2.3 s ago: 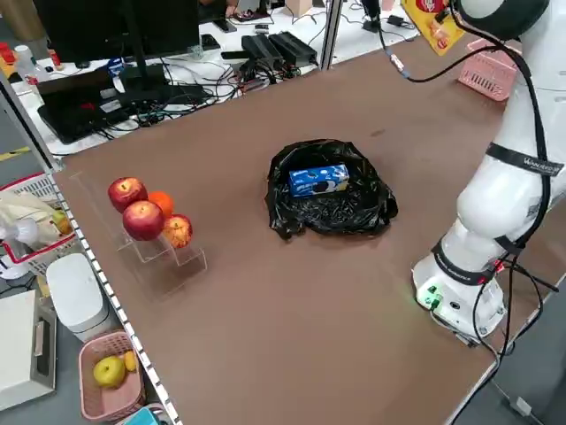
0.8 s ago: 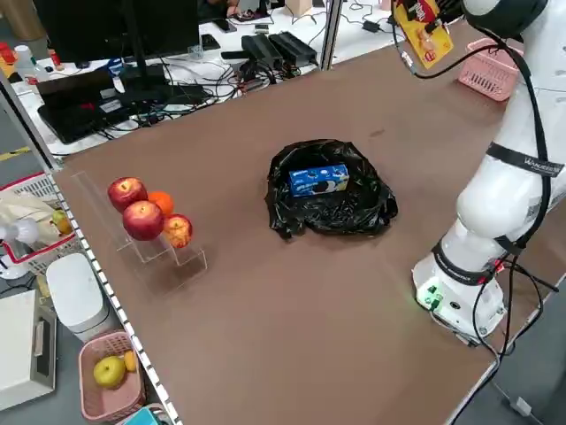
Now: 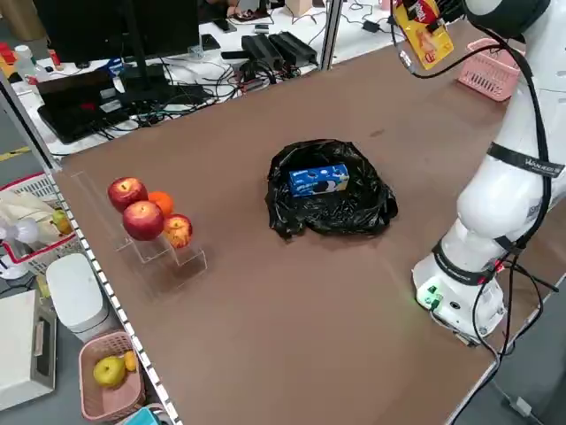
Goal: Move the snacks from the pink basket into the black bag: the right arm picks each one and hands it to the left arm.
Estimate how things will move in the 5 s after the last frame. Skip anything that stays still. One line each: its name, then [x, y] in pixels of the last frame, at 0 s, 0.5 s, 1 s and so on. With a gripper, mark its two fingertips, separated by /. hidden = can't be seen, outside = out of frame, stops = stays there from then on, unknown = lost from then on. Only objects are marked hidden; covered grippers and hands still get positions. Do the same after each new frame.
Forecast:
yellow wafer box: [424, 32] [409, 35] [379, 61] [346, 93] [324, 113] [328, 127] [330, 144] [321, 165] [312, 186] [307, 194] [307, 194]
left gripper: [411, 19]/[417, 13] [397, 23]/[403, 18] [367, 51]/[373, 45] [333, 85]/[338, 77] [311, 109]/[316, 101] [314, 127]/[319, 117] [320, 137]/[324, 127] [321, 140]/[326, 130] [323, 142]/[327, 132] [318, 131]/[322, 120] [308, 109]/[313, 97]
right gripper: [429, 31]/[424, 25] [435, 29]/[424, 20] outside outside outside outside outside outside outside outside [495, 55]/[488, 51]

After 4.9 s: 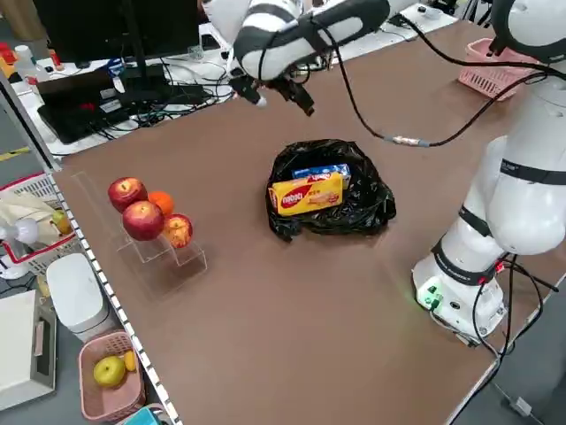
left gripper: [310, 115]/[314, 104] [304, 84]/[310, 69] [297, 53]/[305, 34] [303, 39]/[315, 23] outside outside outside outside [294, 16]/[311, 4] [294, 16]/[314, 4] [294, 16]/[316, 4]

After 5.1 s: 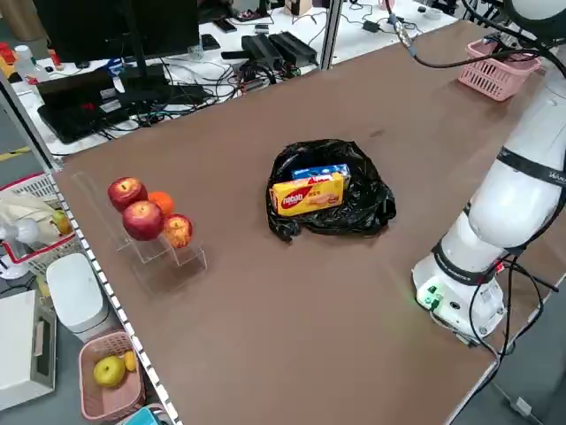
teal snack packet: hidden hidden hidden hidden hidden [511, 39] [502, 35] [493, 30] [473, 28] [451, 26] [437, 25]
left gripper: [294, 16]/[317, 4] [292, 16]/[322, 7] [293, 17]/[324, 10] [293, 18]/[325, 11] [293, 19]/[325, 11] [296, 22]/[325, 12] [301, 29]/[325, 13] [307, 37]/[325, 14] [323, 33]/[338, 9] [343, 26]/[354, 3] [360, 23]/[370, 1]
right gripper: [504, 62]/[493, 55] [502, 61]/[494, 56] [501, 60]/[496, 57] [504, 54]/[499, 52] [507, 47]/[503, 44] [506, 40]/[502, 38] [497, 35]/[493, 32] [489, 29]/[485, 26] [470, 28]/[466, 24] [448, 28]/[445, 23] [434, 28]/[431, 24]

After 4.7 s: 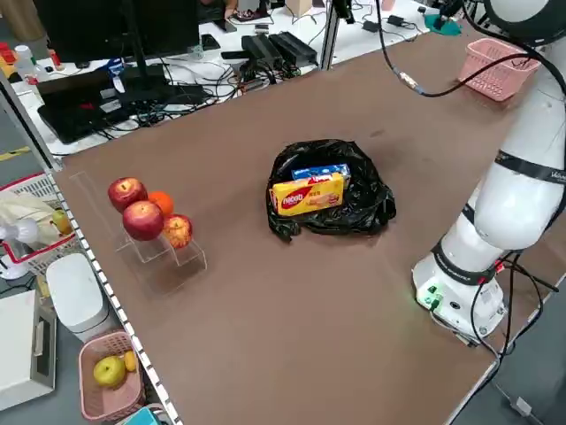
teal snack packet: [442, 25] [433, 26] [424, 27] [416, 27] [417, 28] [419, 29] [420, 28] [418, 33] [404, 45] [382, 75] [359, 114]
left gripper: [351, 23]/[361, 0] [366, 23]/[376, 2] [380, 24]/[390, 4] [394, 24]/[405, 6] [396, 25]/[408, 8] [398, 26]/[410, 10] [399, 26]/[409, 14] [398, 28]/[404, 22] [384, 37]/[389, 33] [361, 67]/[366, 63] [337, 107]/[342, 103]
right gripper: [440, 27]/[436, 23] [431, 28]/[427, 24] [422, 29]/[419, 25] [414, 30]/[410, 26] [414, 31]/[411, 26] [415, 31]/[411, 26] [416, 30]/[412, 26] [419, 28]/[410, 21] [419, 24]/[408, 16] outside outside

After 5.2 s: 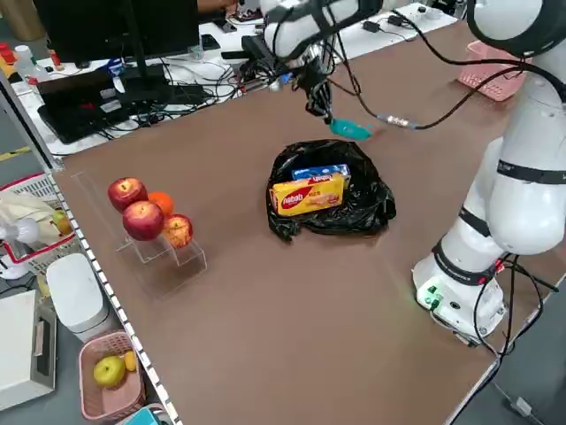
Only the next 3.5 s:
teal snack packet: [349, 129] [344, 149] [339, 169] stops
left gripper: [327, 123]/[333, 119] [319, 135]/[329, 124] [310, 146]/[325, 129] [300, 89]/[319, 77] [289, 31]/[313, 24] outside outside outside

